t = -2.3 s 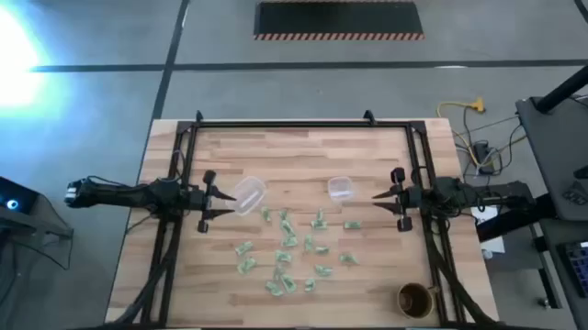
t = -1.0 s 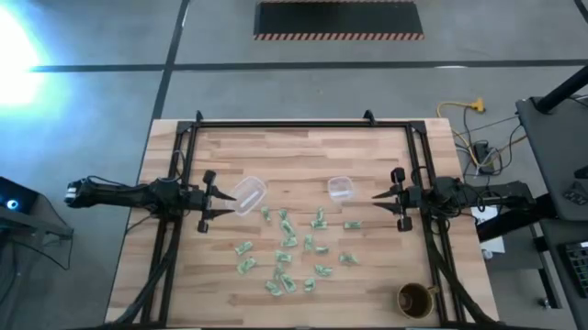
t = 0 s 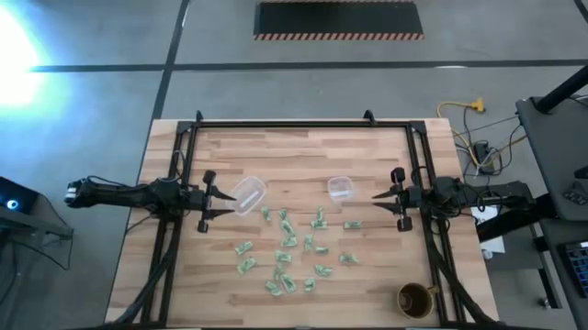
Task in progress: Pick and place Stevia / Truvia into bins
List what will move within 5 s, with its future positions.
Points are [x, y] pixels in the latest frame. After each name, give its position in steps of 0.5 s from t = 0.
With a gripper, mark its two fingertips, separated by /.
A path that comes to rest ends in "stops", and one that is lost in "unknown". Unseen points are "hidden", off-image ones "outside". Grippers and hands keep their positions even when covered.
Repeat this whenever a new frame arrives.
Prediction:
robot's left gripper: [237, 202]/[236, 211] [237, 202]/[236, 211] [237, 202]/[236, 211] [237, 202]/[236, 211] [230, 186]/[229, 195] [220, 171]/[220, 180] [236, 182]/[236, 191] [237, 201]/[235, 211] [244, 227]/[240, 237] [270, 232]/[268, 241] [256, 237]/[257, 246]
robot's right gripper: [372, 203]/[372, 199] [372, 203]/[372, 199] [373, 203]/[372, 199] [374, 202]/[373, 198] [375, 200]/[374, 196] [384, 193]/[384, 189] [376, 198]/[376, 194] [374, 214]/[373, 210] [370, 220]/[369, 216] stops

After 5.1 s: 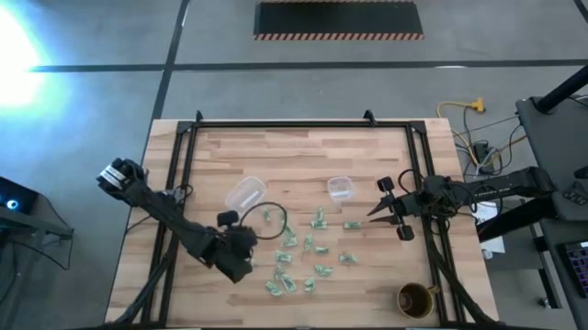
robot's left gripper: [249, 235]/[252, 244] [241, 238]/[244, 246] [242, 239]/[245, 247] [246, 244]/[248, 251] [245, 245]/[247, 253] [245, 247]/[246, 250] [249, 248]/[249, 248] [264, 236]/[264, 236] [265, 214]/[265, 214] [239, 188]/[239, 188] [240, 188]/[240, 188]

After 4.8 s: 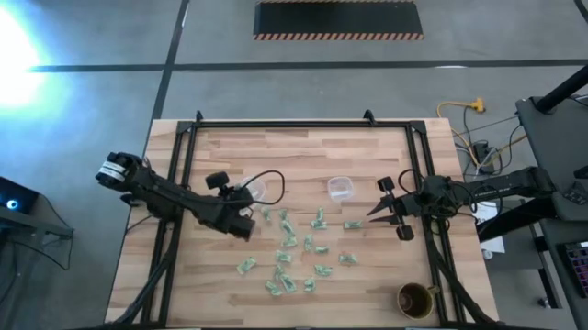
green sweetener packet: [353, 225] [353, 225] [353, 225] [353, 225] [353, 225] [352, 225] [352, 225] [351, 225] [346, 211] [343, 196] [344, 189]
robot's left gripper: [239, 188]/[239, 188] [239, 188]/[240, 191] [253, 198]/[256, 204] [271, 215]/[272, 222] [271, 220]/[271, 227] stops
robot's right gripper: [368, 220]/[367, 216] [368, 220]/[367, 216] [368, 220]/[367, 216] [360, 221]/[359, 217] [351, 223]/[350, 220] [351, 226]/[350, 222] [351, 226]/[351, 223] [349, 224]/[349, 224] [339, 219]/[339, 219] [339, 195]/[339, 195] [341, 187]/[341, 187]

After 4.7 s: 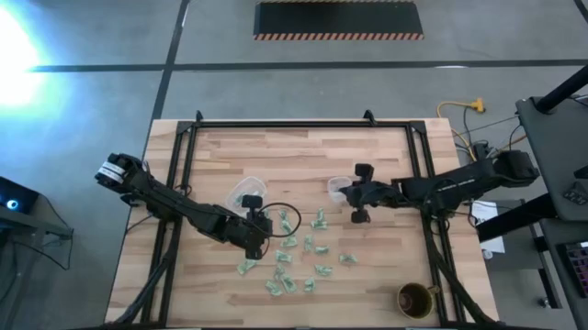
robot's left gripper: [272, 221]/[272, 228] [272, 221]/[272, 228] [272, 219]/[273, 226] [283, 222]/[283, 228] [290, 221]/[289, 228] [289, 226]/[288, 231] [287, 228]/[287, 228] [291, 221]/[291, 221] [262, 201]/[262, 201] [246, 195]/[246, 195] [242, 191]/[243, 195]
robot's right gripper: [341, 189]/[341, 189] [342, 186]/[342, 186] [341, 189]/[342, 182] [340, 205]/[339, 198] [340, 210]/[339, 203] stops

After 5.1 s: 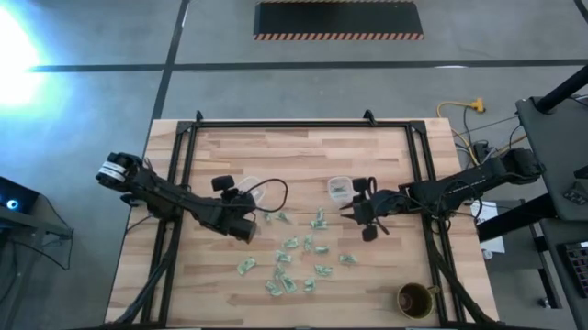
green sweetener packet: [348, 259] [348, 259] [348, 259] [348, 259] [348, 259] [348, 259] [346, 260] [340, 232] [341, 193] stops
robot's left gripper: [242, 191]/[244, 196] [247, 197]/[250, 204] stops
robot's right gripper: [341, 215]/[341, 211] [339, 232]/[337, 228] [351, 255]/[349, 252] [352, 262]/[351, 258] [349, 257]/[348, 253] [348, 261]/[346, 253] [347, 256]/[347, 256] [340, 227]/[340, 227] [341, 188]/[341, 188] [343, 187]/[343, 187] [342, 188]/[343, 182]

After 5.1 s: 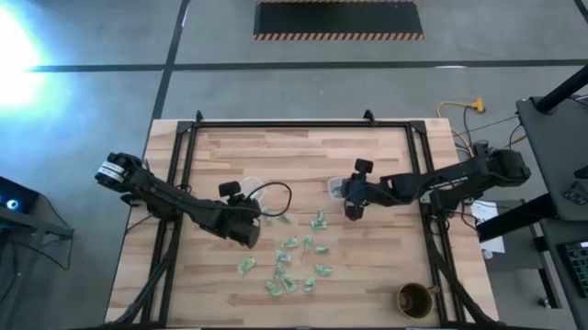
green sweetener packet: [246, 266] [246, 266] [246, 266] [246, 266] [246, 266] [246, 266] [247, 266] [247, 265] [244, 251] [241, 237] [241, 223]
robot's left gripper: [250, 200]/[253, 207] [255, 213]/[256, 221] [246, 240]/[248, 249] [239, 261]/[241, 269] [235, 260]/[237, 268] [240, 264]/[241, 272] [239, 265]/[241, 270] [241, 266]/[241, 266] [248, 232]/[248, 232] [243, 212]/[243, 212] [238, 200]/[238, 200]
robot's right gripper: [342, 187]/[343, 181] [342, 193]/[343, 188] [342, 195]/[343, 190] stops

